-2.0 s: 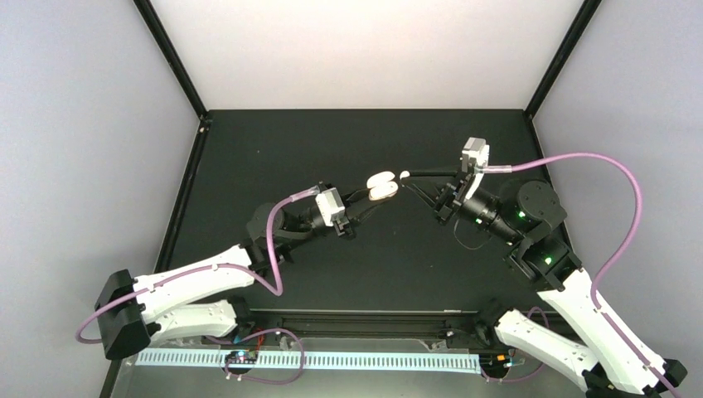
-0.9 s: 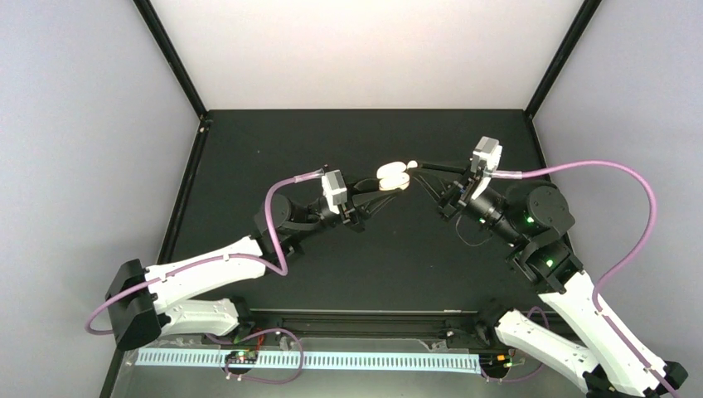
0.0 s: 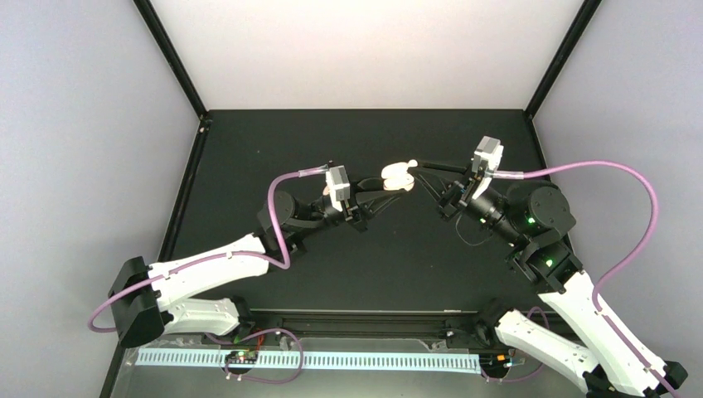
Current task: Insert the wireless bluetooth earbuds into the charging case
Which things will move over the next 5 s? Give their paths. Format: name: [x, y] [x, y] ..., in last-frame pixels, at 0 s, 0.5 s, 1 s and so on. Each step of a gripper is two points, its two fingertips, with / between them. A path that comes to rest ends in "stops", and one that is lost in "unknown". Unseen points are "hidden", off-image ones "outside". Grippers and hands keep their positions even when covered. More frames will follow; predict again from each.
white earbud: [412, 164] [413, 164] [413, 166] [414, 168] [414, 171] [414, 175] [414, 178] [415, 179] [416, 177] [411, 214] [390, 300]
right gripper: [416, 164]/[410, 170] [417, 164]/[410, 170] [416, 166]/[409, 171] [417, 168]/[410, 174] [418, 171]/[410, 176] [418, 175]/[410, 182] [418, 178]/[410, 185] [419, 179]/[411, 184] [421, 177]/[412, 184] stops

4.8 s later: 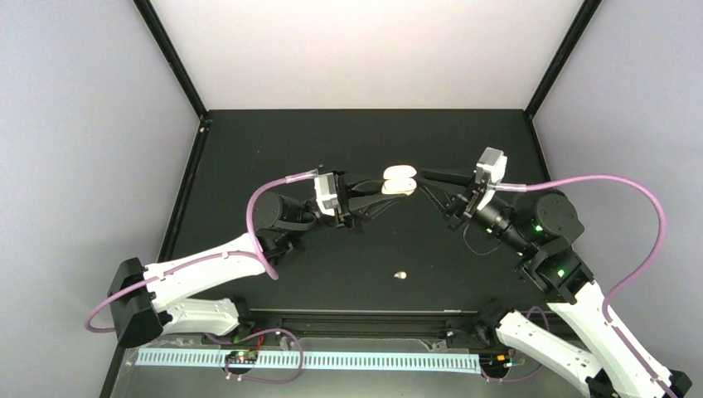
white charging case: [399, 180] [385, 193] [360, 215] [336, 234] [311, 240] [298, 243] stops
white earbud: [400, 275] [381, 319] [373, 333] [373, 333] [373, 333] [373, 333] hidden hidden hidden hidden hidden
left gripper: [397, 181]/[405, 197] [382, 193]/[392, 208] [357, 214]/[366, 229] [334, 233]/[343, 247] [309, 239]/[319, 253] [295, 243]/[306, 256] stops
right gripper: [421, 173]/[413, 178] [430, 175]/[418, 187] [440, 184]/[423, 202] [414, 232]/[404, 243] [385, 295]/[389, 301] [366, 333]/[380, 334] stops

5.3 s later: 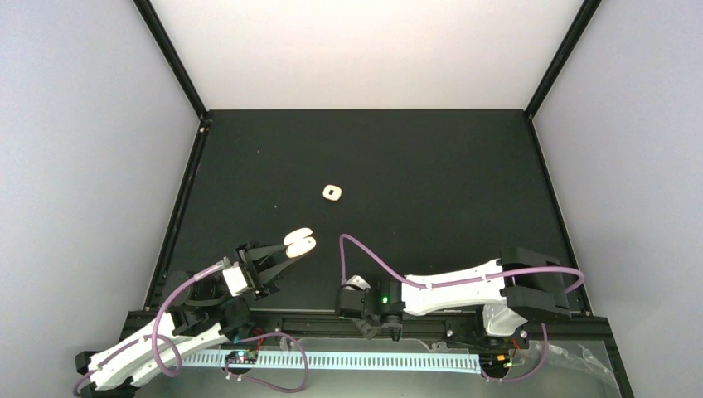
white charging case: [300, 243] [300, 243] [300, 243] [300, 243] [300, 243] [301, 243] [303, 242] [316, 237] [329, 231] [341, 228] [353, 227]
white earbud: hidden hidden [384, 290] [384, 289] hidden hidden hidden hidden [408, 211] [403, 213] [396, 218]
left gripper: [297, 243]/[308, 256] [297, 243]/[308, 256] [297, 243]/[308, 256] [297, 243]/[308, 256] [297, 243]/[308, 256] [297, 243]/[308, 256] [300, 242]/[311, 255] [313, 237]/[323, 250] [326, 231]/[336, 244] [338, 228]/[348, 241] [351, 227]/[360, 241]
right gripper: [368, 336]/[376, 333] [375, 301]/[384, 297] [376, 294]/[387, 291] [375, 292]/[387, 290] [375, 291]/[387, 289] [376, 293]/[387, 289] [379, 288]/[388, 285] [391, 256]/[394, 257] [404, 224]/[400, 230] [406, 211]/[399, 220] [399, 214]/[393, 224]

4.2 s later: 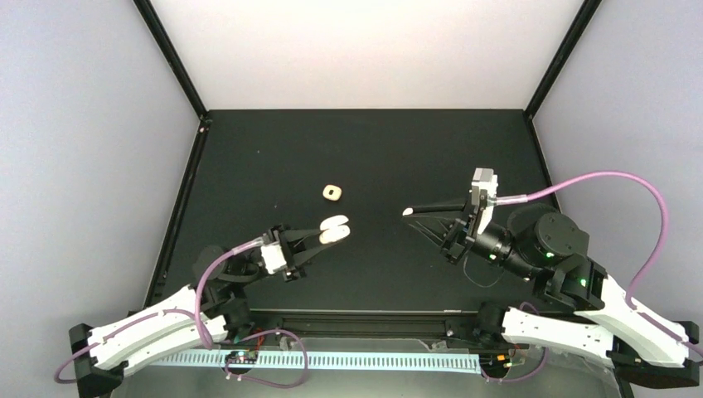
white charging case: [335, 229] [347, 227] [359, 226] [365, 228] [363, 232] [367, 221] [371, 212] [373, 206] stops
white earbud: [408, 211] [400, 215] [392, 219] [389, 225] [392, 230] [390, 217] [389, 205] [387, 199] stops
left gripper: [332, 229]/[342, 242] [344, 227]/[353, 241] [356, 226]/[365, 240] [363, 227]/[371, 242] [361, 228]/[368, 244] [364, 220]/[373, 233] [368, 212]/[379, 225] [369, 206]/[381, 219] stops
right gripper: [410, 209]/[403, 218] [403, 212]/[396, 221] [395, 216]/[390, 225] [392, 221]/[387, 231] [394, 224]/[389, 235] [394, 213]/[387, 223] [393, 202]/[386, 211] [391, 196]/[383, 205] stops

